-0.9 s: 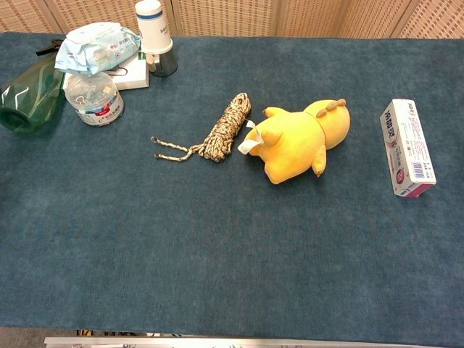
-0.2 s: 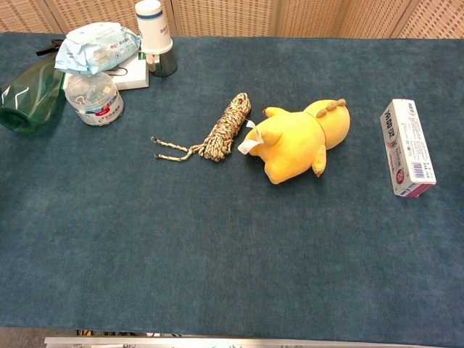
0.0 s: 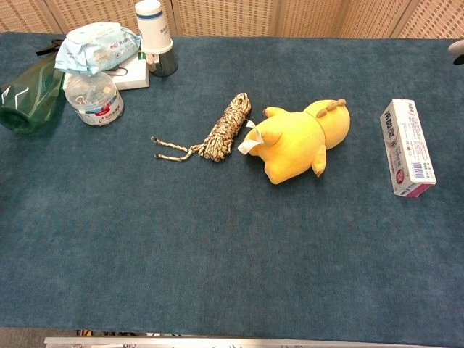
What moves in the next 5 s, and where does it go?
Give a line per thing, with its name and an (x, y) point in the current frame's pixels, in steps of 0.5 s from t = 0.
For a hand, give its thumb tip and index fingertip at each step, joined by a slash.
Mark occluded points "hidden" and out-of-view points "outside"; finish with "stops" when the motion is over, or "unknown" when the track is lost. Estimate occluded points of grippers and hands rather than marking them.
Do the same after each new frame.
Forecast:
robot hand: (463, 129)/(450, 49) (410, 137)/(383, 55) (354, 151)/(326, 75) (302, 145)/(286, 86) (280, 144)/(268, 91) (256, 156)/(244, 108) (243, 177)/(229, 129) (240, 185)/(222, 130) (259, 170)/(245, 115) (258, 175)/(244, 122) (244, 187)/(229, 132)

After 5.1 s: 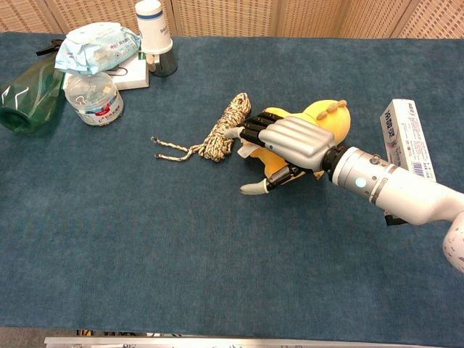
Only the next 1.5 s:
robot hand: (241, 189)/(225, 134) (240, 186)/(218, 122) (318, 144)/(302, 59) (414, 128)/(415, 29)

